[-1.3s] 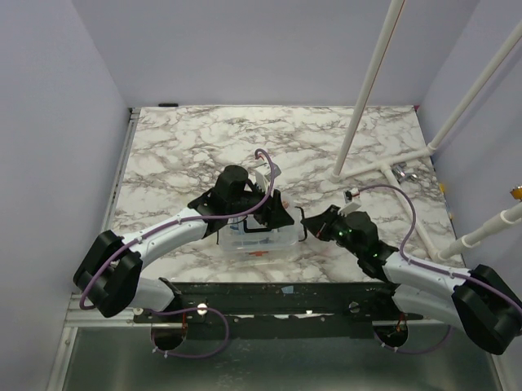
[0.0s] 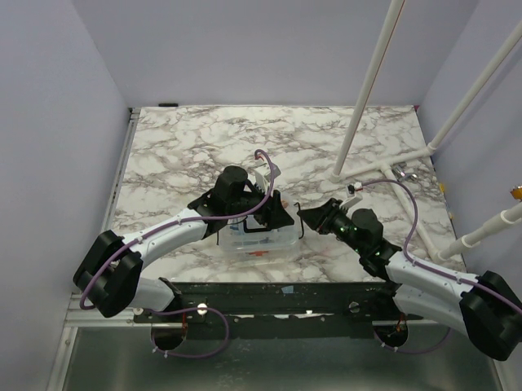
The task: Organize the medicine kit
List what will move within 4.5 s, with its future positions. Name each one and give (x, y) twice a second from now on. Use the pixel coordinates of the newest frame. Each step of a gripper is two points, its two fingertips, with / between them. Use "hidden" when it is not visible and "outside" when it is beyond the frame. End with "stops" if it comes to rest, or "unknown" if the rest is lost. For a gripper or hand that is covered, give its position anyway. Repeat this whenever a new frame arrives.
robot's left gripper: (285, 213)/(294, 221) (285, 213)/(294, 221) (285, 213)/(294, 221) (286, 213)/(294, 220) (286, 213)/(294, 221) (286, 214)/(293, 221) (277, 219)/(286, 227) (254, 203)/(270, 216) (208, 193)/(236, 205) (187, 199)/(217, 209)
robot's right gripper: (299, 211)/(302, 211) (297, 212)/(300, 212) (297, 212)/(300, 212) (295, 211)/(297, 212) (293, 211)/(296, 212) (290, 209)/(292, 209) (292, 199)/(298, 199) (300, 181)/(318, 178) (308, 174)/(335, 170) (325, 173)/(353, 174)

